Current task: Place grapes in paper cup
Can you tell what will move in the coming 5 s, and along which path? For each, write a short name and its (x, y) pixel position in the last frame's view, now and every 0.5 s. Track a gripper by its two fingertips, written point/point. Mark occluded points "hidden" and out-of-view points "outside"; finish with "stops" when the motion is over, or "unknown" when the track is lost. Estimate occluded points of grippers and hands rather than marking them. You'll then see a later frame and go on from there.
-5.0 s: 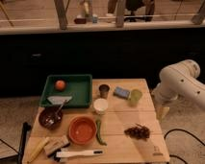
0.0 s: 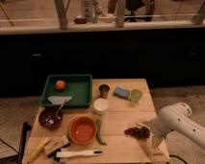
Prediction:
bunch of dark red grapes: (138, 132) (138, 132) (139, 132) (139, 132) (140, 132) (142, 131) (142, 130) (143, 130) (144, 133) stops
robot's right gripper: (154, 147)/(144, 124) (153, 147)/(144, 126) (150, 142)/(145, 130) (149, 135)/(148, 133) (150, 137)/(147, 130) (152, 135)/(149, 128) (152, 136)/(146, 124) (150, 130)/(146, 122) (146, 118)/(144, 116) (148, 127)/(146, 124) (149, 131)/(148, 129)

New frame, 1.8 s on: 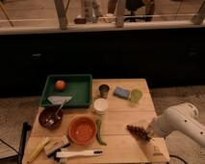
bunch of dark red grapes: (140, 132) (141, 132) (142, 131) (143, 130) (143, 132) (144, 135) stops
robot's right gripper: (150, 135)/(148, 132) (151, 135)/(148, 129) (150, 134)/(147, 128) (152, 135)/(146, 122) (146, 120)/(145, 119) (148, 127)/(147, 124) (149, 129)/(147, 127) (150, 132)/(148, 129) (150, 134)/(148, 131) (150, 135)/(148, 133) (149, 136)/(147, 133)

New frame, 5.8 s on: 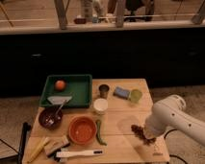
bunch of dark red grapes: (144, 135) (144, 134) (143, 134) (143, 134) (143, 134) (142, 133) (142, 134) (141, 135) (142, 133) (142, 129) (139, 122)
robot's right gripper: (148, 138)/(146, 134) (154, 146)/(144, 129) (156, 149)/(143, 126) (156, 149)/(143, 126) (154, 149)/(144, 126) (149, 145)/(145, 132) (147, 139)/(147, 137) (147, 138)/(146, 136) (148, 134)/(147, 133) (148, 130)/(147, 128) (146, 123)/(145, 122)

